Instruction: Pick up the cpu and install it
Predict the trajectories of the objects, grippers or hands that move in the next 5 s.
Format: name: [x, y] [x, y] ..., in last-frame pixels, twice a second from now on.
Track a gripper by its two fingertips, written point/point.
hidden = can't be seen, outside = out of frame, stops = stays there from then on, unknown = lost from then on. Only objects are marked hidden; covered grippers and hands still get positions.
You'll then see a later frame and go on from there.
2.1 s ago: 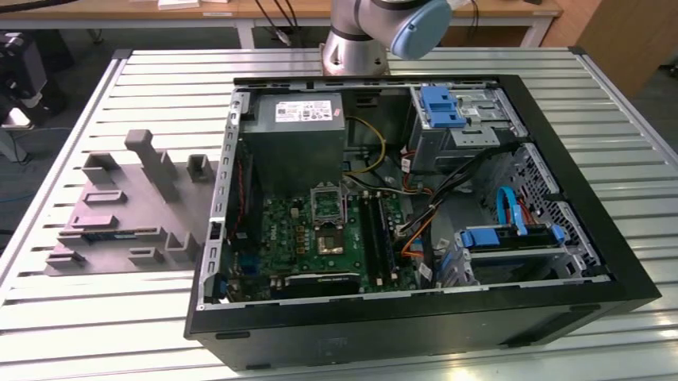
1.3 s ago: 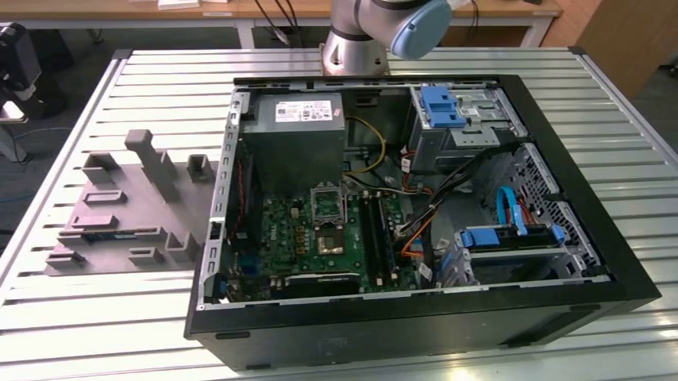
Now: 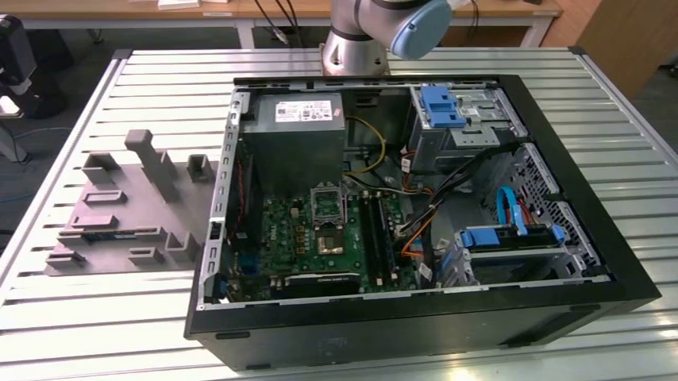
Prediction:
square silver CPU: [4, 107] [6, 107] [7, 107] [9, 107] [10, 107] [12, 107] [13, 107] [14, 107] [16, 107] stops
gripper: [32, 114]/outside [34, 114]/outside [35, 114]/[1, 115] [37, 114]/[3, 115] [38, 114]/[3, 115] [39, 114]/[4, 115] [40, 114]/[5, 114] [41, 114]/[6, 114] [43, 114]/[9, 114] stops

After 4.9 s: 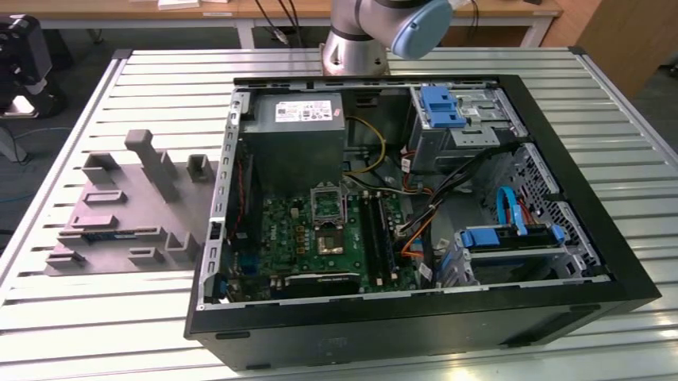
square silver CPU: [19, 107] [22, 107] [25, 107] [28, 106] [30, 106] [32, 106] [33, 106] [35, 106] [36, 106] stops
gripper: [47, 113]/[12, 114] [49, 113]/[14, 114] [50, 113]/[16, 114] [55, 113]/[20, 114] [56, 113]/[22, 114] [58, 113]/[24, 114] [59, 113]/[25, 114] [60, 113]/[25, 114] stops

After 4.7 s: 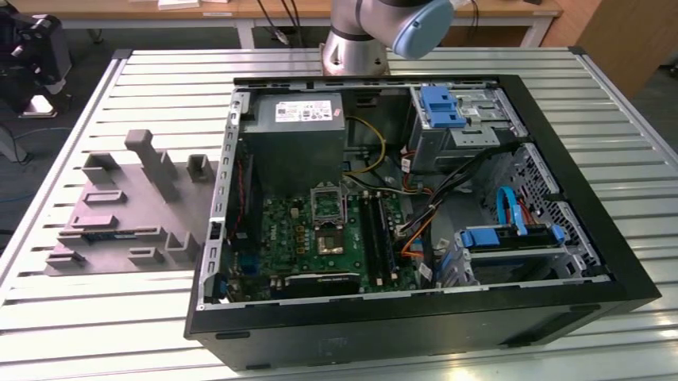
square silver CPU: [39, 106] [42, 106] [44, 106] [46, 106] [47, 106] [49, 106] [51, 106] [52, 106] stops
gripper: [64, 113]/[30, 114] [66, 112]/[32, 113] [69, 112]/[35, 113] [71, 112]/[37, 113] [73, 112]/[39, 113] [75, 112]/[41, 113] [77, 112]/[43, 113] stops

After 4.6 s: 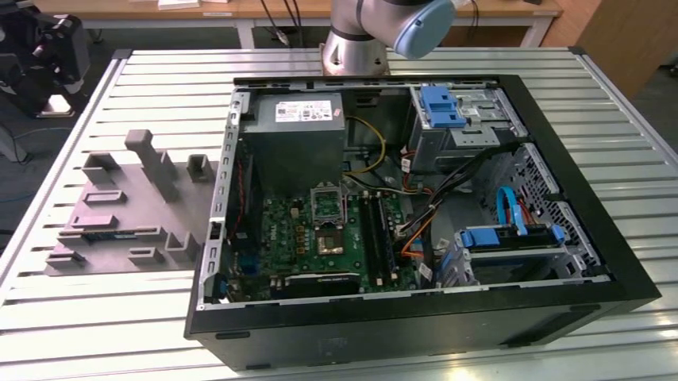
square silver CPU: [56, 106] [58, 106] [59, 105] [60, 105] [62, 105] [63, 105] [65, 105] [67, 105] stops
gripper: [81, 112]/[47, 113] [82, 112]/[48, 113] [83, 112]/[49, 113] [84, 112]/[50, 113] [85, 112]/[51, 113] [87, 112]/[53, 112] [89, 112]/[55, 112] [91, 111]/[57, 112] stops

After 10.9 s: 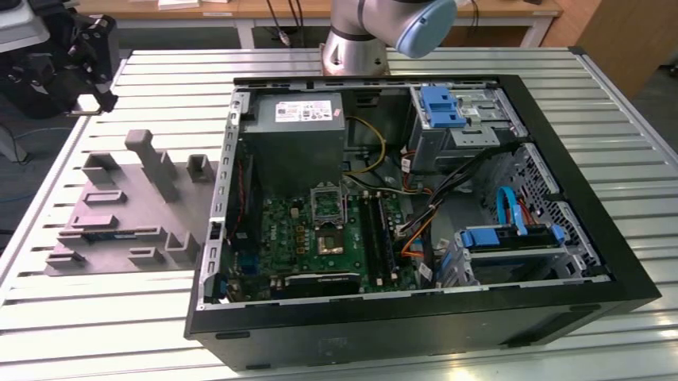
square silver CPU: [86, 105] [87, 105] [89, 104] [91, 104] [93, 104] [94, 104] [96, 104] [97, 104] [100, 104] [103, 104] [107, 104]
gripper: [109, 111]/[75, 112] [111, 111]/[77, 112] [113, 111]/[79, 112] [115, 111]/[81, 112] [116, 111]/[82, 111] [118, 111]/[85, 111] [119, 110]/[86, 111] [120, 110]/[87, 111] [122, 110]/[89, 111] [127, 110]/[94, 111] [132, 110]/[98, 111]

